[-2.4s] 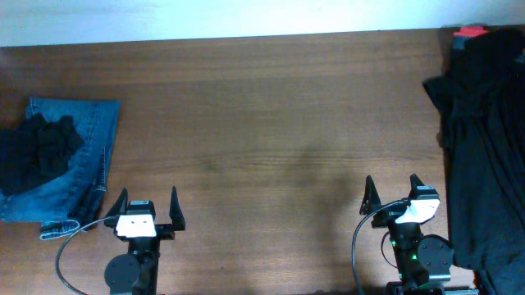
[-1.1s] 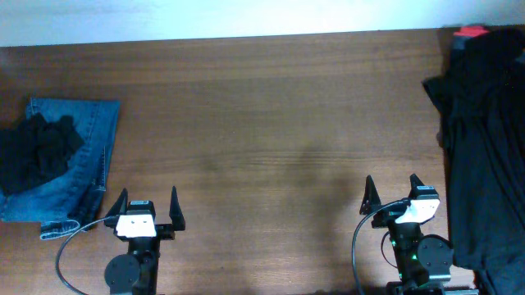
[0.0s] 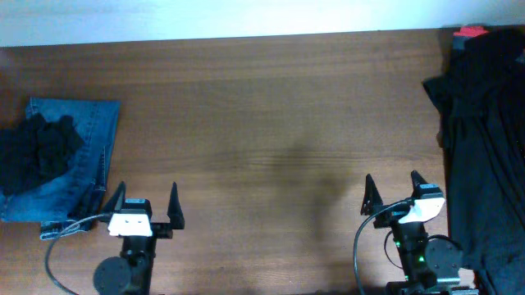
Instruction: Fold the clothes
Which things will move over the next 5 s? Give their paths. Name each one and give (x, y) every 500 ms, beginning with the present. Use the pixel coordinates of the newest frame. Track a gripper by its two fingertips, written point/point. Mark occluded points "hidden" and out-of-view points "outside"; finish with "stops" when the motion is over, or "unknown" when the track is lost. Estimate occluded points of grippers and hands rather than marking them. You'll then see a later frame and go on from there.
black t-shirt: (481, 95) (481, 95) (481, 95) (481, 95) (481, 95) (473, 99) (466, 103) (417, 123) (367, 142) (348, 150) (347, 149)
robot's left gripper: (125, 183)/(173, 184) (118, 140)/(168, 142) (122, 123)/(170, 124) (122, 121)/(170, 122) (122, 120)/(170, 121) (122, 119)/(170, 120) (121, 115)/(169, 117) (121, 114)/(169, 116) (156, 82)/(201, 92) (191, 98)/(229, 108) (191, 98)/(229, 108)
robot's right gripper: (371, 174)/(414, 171) (376, 134)/(421, 132) (370, 116)/(412, 115) (455, 65)/(497, 76) (443, 90)/(478, 98) (455, 102)/(457, 102) (396, 50)/(396, 50) (297, 97)/(318, 74) (375, 82)/(414, 82) (354, 115)/(382, 118) (341, 109)/(342, 110)

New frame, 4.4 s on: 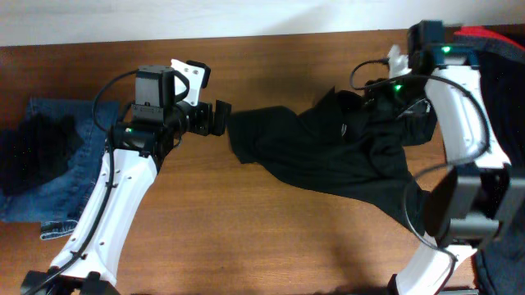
black t-shirt: (348, 150) (348, 150) (344, 146) (341, 143) (341, 143) (341, 143) (339, 144) (295, 146) (270, 146) stops
robot's left gripper: (191, 98)/(229, 108) (191, 98)/(229, 108) (187, 100)/(226, 110) (192, 97)/(228, 113) (232, 96)/(257, 119) (237, 108)/(259, 129) (245, 134)/(245, 134) (177, 118)/(177, 118) (170, 133)/(170, 133) stops
robot's right gripper: (362, 109)/(392, 111) (347, 117)/(351, 117) (277, 61)/(306, 52) (336, 91)/(374, 86) (366, 99)/(410, 98) (366, 101)/(411, 100) (367, 106)/(411, 104) (391, 123)/(438, 127) (371, 144)/(414, 146) (331, 187)/(365, 182) (321, 186)/(353, 179)

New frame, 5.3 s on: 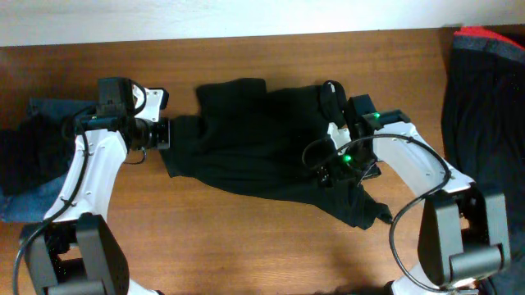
black t-shirt: (270, 146) (270, 146) (271, 127) (229, 113) (263, 138) (256, 121) (267, 88) (274, 124) (272, 137) (271, 155) (268, 168)
robot's left gripper: (170, 133)/(170, 133) (170, 133)/(171, 133) (150, 76)/(150, 76) (110, 50)/(111, 50) (106, 71)/(107, 71) outside (167, 43)/(168, 43) (166, 125)/(167, 125) (184, 164)/(184, 164) (192, 219)/(192, 219) (181, 240)/(206, 236)
robot's right gripper: (320, 185)/(351, 178) (333, 184)/(333, 184) (381, 72)/(382, 72) (437, 56)/(437, 55) (462, 67)/(462, 67) (366, 17)/(366, 17) (396, 56)/(396, 56) (379, 122)/(379, 121) (378, 166)/(379, 166) (371, 203)/(371, 203) (359, 209)/(379, 209)

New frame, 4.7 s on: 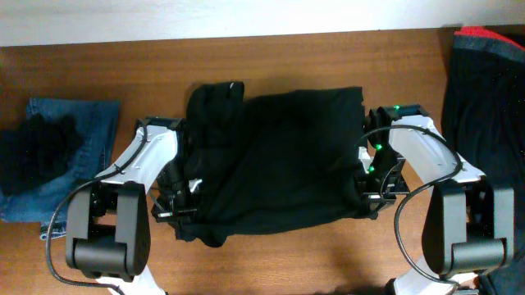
black t-shirt: (269, 162) (268, 173) (267, 175) (267, 175) (267, 175) (267, 175) (267, 174) (266, 167) (264, 150) stops
robot's left gripper: (191, 236)/(191, 236) (187, 191)/(210, 189) (168, 75)/(194, 75) (188, 85)/(210, 87) (191, 91)/(212, 94) (193, 86)/(212, 89) (193, 90)/(211, 93) (187, 70)/(188, 70) (165, 48)/(177, 48) (174, 80)/(187, 80) (213, 103)/(231, 107)
robot's right gripper: (369, 213)/(372, 213) (357, 182)/(376, 182) (351, 98)/(369, 96) (339, 93)/(357, 91) (354, 93)/(371, 93) (355, 95)/(357, 95) (356, 93)/(356, 93) (362, 87)/(362, 87) (369, 65)/(369, 65) (352, 87)/(385, 90) (364, 94)/(402, 97)

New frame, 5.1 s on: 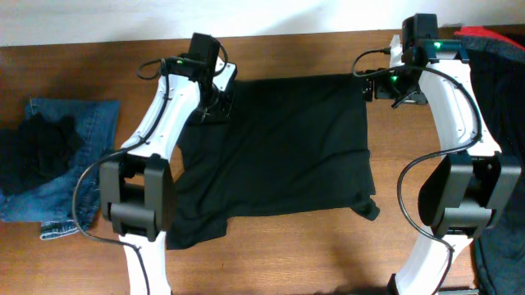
black t-shirt: (264, 150) (264, 150) (262, 150) (261, 149) (260, 149) (260, 149) (260, 149) (260, 148) (255, 144) stops
robot's left gripper: (214, 108)/(232, 112) (217, 123)/(224, 125) (182, 148)/(182, 148) (147, 140)/(150, 139) (152, 137)/(152, 137) (189, 125)/(189, 125) (192, 151)/(193, 151) (178, 155)/(179, 155) (160, 148)/(178, 146) (154, 118)/(173, 116) (155, 146)/(175, 145)
robot's right gripper: (365, 96)/(403, 98) (366, 96)/(403, 98) (366, 96)/(403, 98) (366, 99)/(403, 100) (366, 102)/(403, 103) (358, 135)/(389, 137) (358, 160)/(362, 160) (368, 156)/(368, 156) (367, 150)/(378, 151) (376, 134)/(390, 135) (395, 146)/(421, 151)

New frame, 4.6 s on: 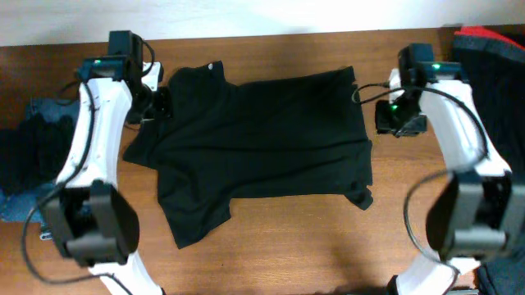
black t-shirt: (252, 143) (252, 143) (252, 143) (252, 143) (252, 143) (252, 142) (252, 142) (253, 139) (255, 135) (255, 129) (262, 122)
robot's left gripper: (151, 116)/(171, 114) (159, 169)/(180, 167) (173, 227)/(194, 222) (165, 225)/(186, 219) (166, 225)/(186, 216) (180, 220)/(180, 220) (178, 214)/(178, 214) (177, 207)/(177, 207) (164, 192)/(164, 192) (162, 170)/(162, 170) (154, 138)/(154, 138)
robot's right gripper: (380, 130)/(396, 131) (390, 154)/(421, 160) (361, 180)/(392, 187) (359, 180)/(391, 187) (359, 180)/(390, 187) (359, 182)/(390, 189) (356, 184)/(384, 191) (359, 191)/(369, 193) (374, 191)/(374, 191) (383, 173)/(383, 173) (379, 147)/(379, 147)

